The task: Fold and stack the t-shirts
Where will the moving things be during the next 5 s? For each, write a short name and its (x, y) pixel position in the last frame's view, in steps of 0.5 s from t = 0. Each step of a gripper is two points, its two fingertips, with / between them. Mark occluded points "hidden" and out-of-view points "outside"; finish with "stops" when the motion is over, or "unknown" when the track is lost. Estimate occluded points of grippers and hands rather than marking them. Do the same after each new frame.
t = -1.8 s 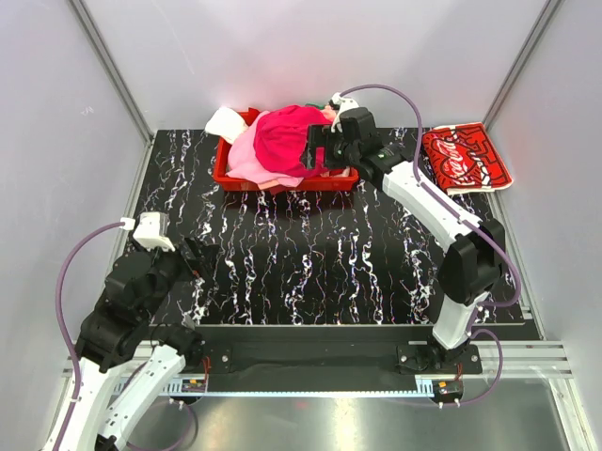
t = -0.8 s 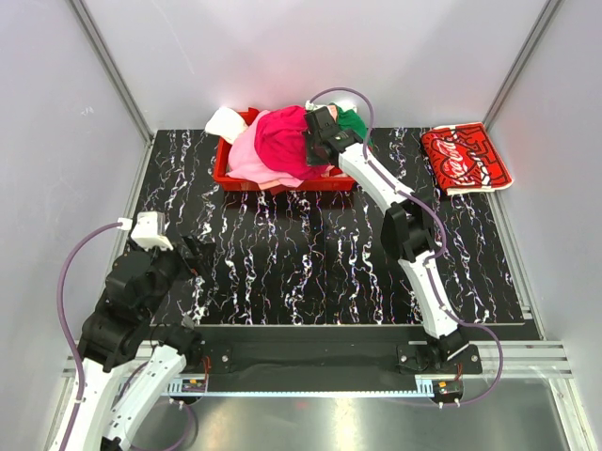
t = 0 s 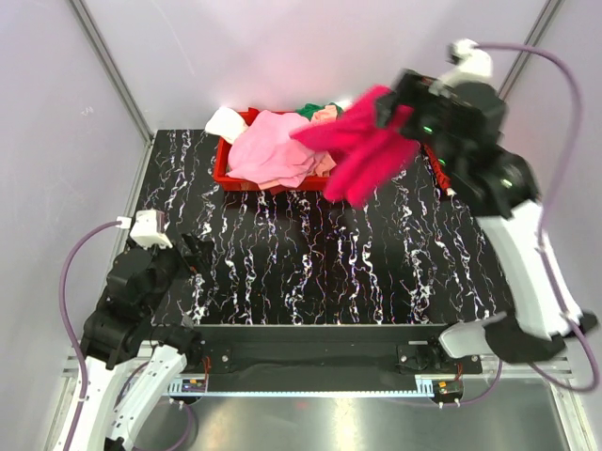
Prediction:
magenta t-shirt: (365, 143) (403, 262) (406, 272) (406, 272) (406, 272) (406, 272) (390, 272) (360, 272) (337, 271) (314, 268) (299, 266)
robot's left gripper: (178, 245)/(212, 242) (260, 268)/(288, 278) (309, 290)/(337, 300) (325, 225)/(348, 229) (317, 221)/(338, 224) (328, 218)/(331, 219) (310, 215)/(310, 215) (235, 258)/(235, 258) (231, 257)/(231, 257) (193, 217)/(193, 217) (213, 267)/(213, 267)
robot's right gripper: (372, 103)/(410, 112) (402, 237)/(435, 252) (390, 258)/(421, 274) (386, 261)/(417, 277) (386, 265)/(416, 280) (386, 265)/(416, 280) (368, 288)/(401, 299) (352, 323)/(385, 326) (357, 327)/(359, 327) (388, 234)/(395, 238) (364, 301)/(398, 311)

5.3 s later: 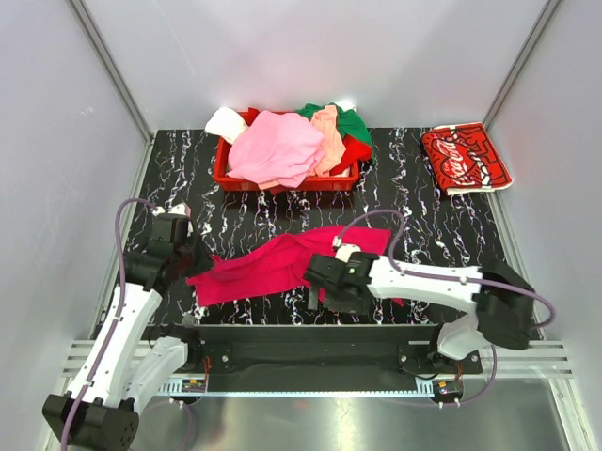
magenta t-shirt: (301, 266) (300, 266) (287, 262) (274, 259) (287, 263) (303, 268) (312, 282) (322, 295) (322, 286) (314, 253) (315, 252)
robot's left gripper: (214, 264)/(214, 264) (213, 263)/(213, 263) (210, 262)/(210, 262) (151, 209)/(151, 209) (85, 214)/(85, 214) (180, 148)/(214, 137) (197, 213)/(229, 202) (221, 271)/(246, 259) (236, 241)/(257, 230) (215, 211)/(237, 199) (204, 223)/(231, 209)
robot's right gripper: (318, 307)/(352, 311) (319, 307)/(342, 309) (335, 302)/(335, 302) (405, 216)/(405, 216) (518, 195)/(518, 195) (407, 125)/(415, 126) (384, 174)/(418, 177) (374, 245)/(404, 254) (362, 219)/(389, 227) (361, 178)/(387, 184) (388, 205)/(418, 218)

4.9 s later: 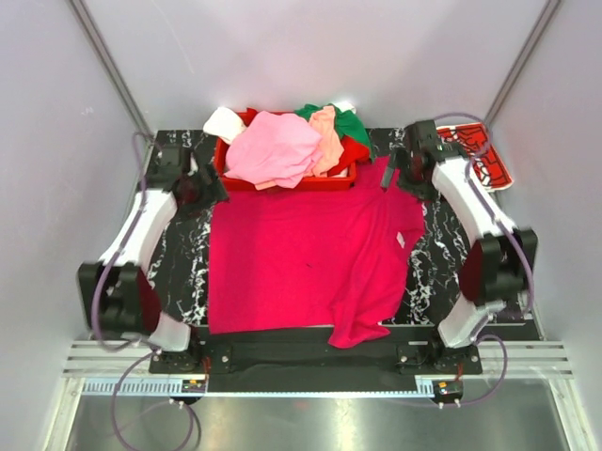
magenta t-shirt: (315, 252) (315, 252) (316, 253) (322, 255) (323, 255) (323, 255) (324, 250) (325, 242) stops
robot's left gripper: (202, 214)/(229, 201) (218, 257)/(245, 247) (220, 258)/(247, 248) (220, 259)/(247, 250) (235, 280)/(261, 273) (238, 257)/(263, 248) (236, 237)/(257, 226) (236, 221)/(258, 211) (220, 256)/(245, 244) (220, 266)/(245, 256) (222, 266)/(247, 256)
robot's right gripper: (385, 190)/(416, 201) (374, 296)/(400, 310) (401, 296)/(401, 296) (412, 279)/(440, 302) (369, 320)/(403, 333) (383, 245)/(409, 261) (384, 214)/(408, 227) (384, 198)/(409, 210) (398, 237)/(425, 258) (379, 317)/(404, 340) (382, 312)/(405, 338)

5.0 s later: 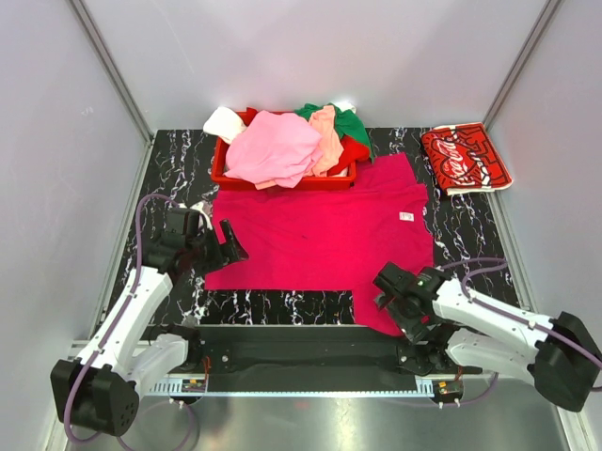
magenta t-shirt: (326, 241) (326, 241) (324, 241) (322, 241) (323, 241) (324, 242) (324, 242) (325, 242) (329, 232) (327, 229) (326, 226)
robot's left gripper: (222, 266)/(247, 256) (224, 265)/(248, 256) (223, 265)/(248, 256) (223, 265)/(247, 256) (223, 292)/(247, 279) (218, 312)/(242, 295) (226, 311)/(235, 305) (230, 293)/(230, 293) (219, 263)/(219, 263) (222, 250)/(222, 250) (222, 246)/(222, 246)
robot's right gripper: (382, 310)/(405, 337) (390, 310)/(405, 330) (371, 307)/(391, 330) (367, 323)/(368, 325) (395, 308)/(396, 309) (404, 300)/(405, 301) (406, 302)/(407, 303) (405, 301)/(407, 301) (398, 270)/(399, 270) (386, 243)/(387, 243) (388, 229)/(389, 229)

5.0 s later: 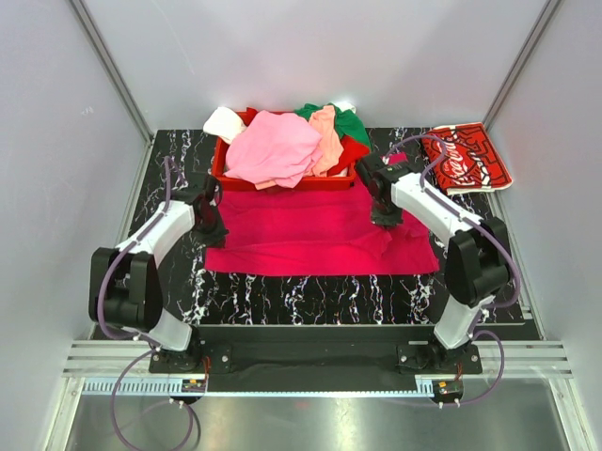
magenta t-shirt: (326, 226) (326, 226) (326, 226) (326, 226) (326, 226) (326, 226) (326, 226) (326, 226) (331, 221) (333, 252) (327, 263)
robot's left gripper: (222, 246)/(222, 246) (212, 235)/(226, 230) (190, 239)/(214, 231) (198, 253)/(220, 245) (200, 250)/(221, 243) (201, 254)/(225, 245) (213, 284)/(233, 268) (221, 262)/(223, 260) (212, 251)/(212, 251) (204, 287)/(213, 280) (189, 291)/(211, 277)
robot's right gripper: (388, 229)/(389, 229) (379, 214)/(408, 218) (389, 246)/(407, 254) (382, 254)/(393, 259) (375, 191)/(386, 195) (401, 221)/(427, 233) (410, 264)/(433, 285) (419, 260)/(425, 265) (438, 253)/(438, 253) (438, 253)/(457, 281) (432, 225)/(455, 252)

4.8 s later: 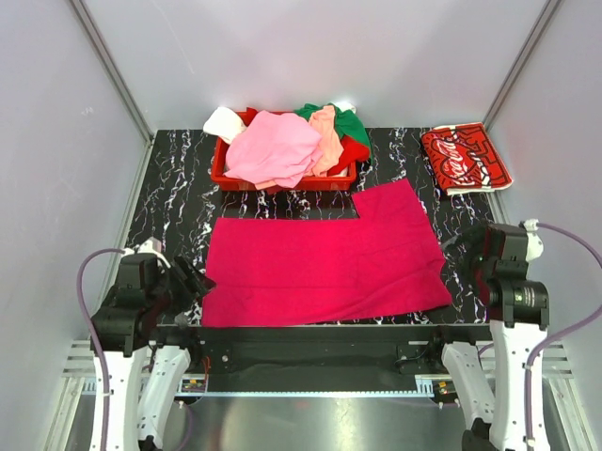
magenta t-shirt: (327, 263) (327, 263) (327, 263) (327, 263) (327, 264) (328, 262) (327, 263) (327, 263) (326, 263) (321, 269) (319, 277)
robot's left gripper: (194, 299)/(215, 284) (177, 271)/(202, 260) (194, 255)/(217, 248) (194, 254)/(217, 247) (198, 242)/(217, 233) (203, 221)/(219, 214) (210, 225)/(223, 219) (219, 219)/(220, 218) (217, 214)/(217, 214) (211, 219)/(211, 219) (206, 230)/(206, 230)
robot's right gripper: (444, 243)/(465, 273) (418, 177)/(440, 195) (403, 169)/(423, 181) (396, 177)/(402, 181) (401, 185)/(401, 185) (396, 171)/(396, 171) (396, 179)/(396, 179) (396, 180)/(396, 180) (397, 186)/(397, 186) (409, 227)/(409, 227) (428, 244)/(428, 244)

